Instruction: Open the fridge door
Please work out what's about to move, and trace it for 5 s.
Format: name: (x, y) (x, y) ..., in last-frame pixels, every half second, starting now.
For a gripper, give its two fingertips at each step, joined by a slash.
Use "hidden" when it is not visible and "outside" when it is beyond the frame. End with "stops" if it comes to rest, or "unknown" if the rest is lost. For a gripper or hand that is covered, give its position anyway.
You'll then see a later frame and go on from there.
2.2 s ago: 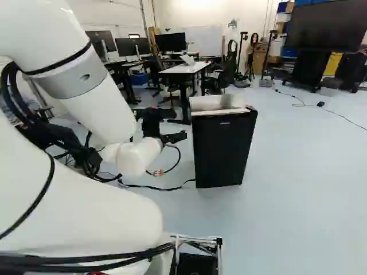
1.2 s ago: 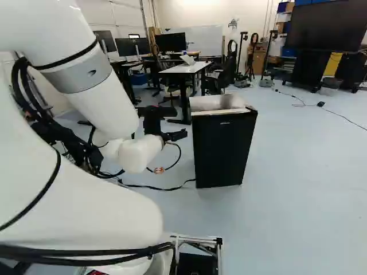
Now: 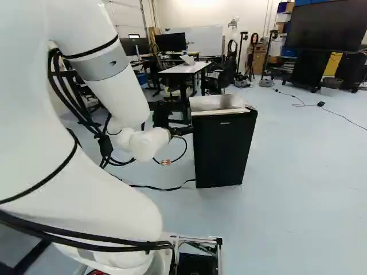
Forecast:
robot's right gripper: (166, 126)/(190, 127) (168, 123)/(191, 124) (169, 120)/(191, 123) (168, 119)/(190, 123) (167, 117)/(188, 122) (170, 114)/(189, 121) (175, 118)/(192, 126) (180, 121)/(195, 131) (184, 123)/(199, 132) (188, 124)/(202, 134) (191, 124)/(204, 134)

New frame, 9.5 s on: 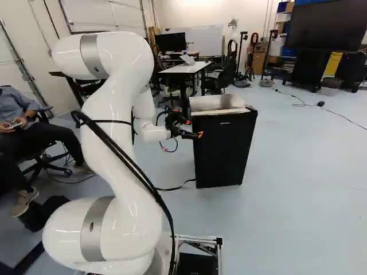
robot's right gripper: (190, 123)/(203, 134) (190, 122)/(203, 133) (190, 122)/(203, 132) (190, 122)/(203, 132) (192, 122)/(204, 133) (194, 124)/(205, 136) (197, 130)/(207, 144) (195, 131)/(206, 144) (192, 130)/(202, 143) (189, 128)/(199, 141) (187, 125)/(197, 138)

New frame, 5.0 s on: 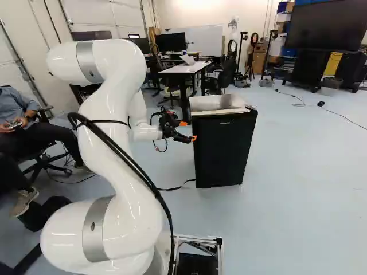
black mini fridge door: (222, 149) (222, 149) (223, 149) (224, 151) (226, 156) (229, 160) (232, 162) (232, 163) (232, 163) (236, 165) (240, 166)
robot's right gripper: (187, 125)/(197, 138) (188, 123)/(198, 136) (191, 123)/(201, 136) (197, 126)/(206, 140) (200, 140)/(205, 157) (200, 151)/(202, 171) (203, 147)/(206, 166) (206, 141)/(210, 160) (214, 139)/(216, 159) (226, 143)/(224, 165) (239, 148)/(234, 171)

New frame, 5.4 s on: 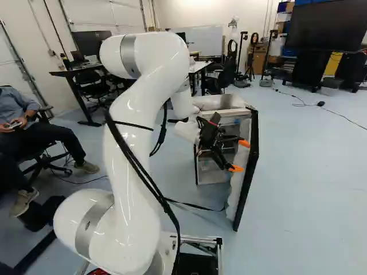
black mini fridge door: (244, 168) (252, 169) (259, 170) (264, 170) stops
robot's right gripper: (250, 148)/(243, 172) (263, 148)/(254, 172) (276, 148)/(264, 172) (284, 148)/(271, 172) (272, 145)/(264, 169) (259, 138)/(258, 162) (245, 133)/(250, 154) (233, 129)/(242, 147) (231, 128)/(241, 146) (228, 125)/(239, 142) (220, 121)/(234, 136)

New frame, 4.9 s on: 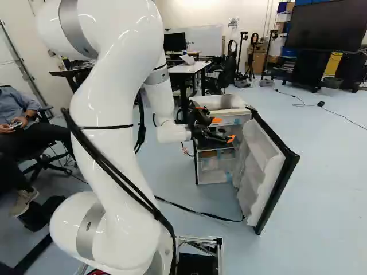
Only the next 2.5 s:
robot's right gripper: (222, 122)/(235, 138) (210, 118)/(227, 131) (193, 117)/(214, 127) (177, 120)/(200, 126) (166, 126)/(191, 129) (160, 130)/(185, 131)

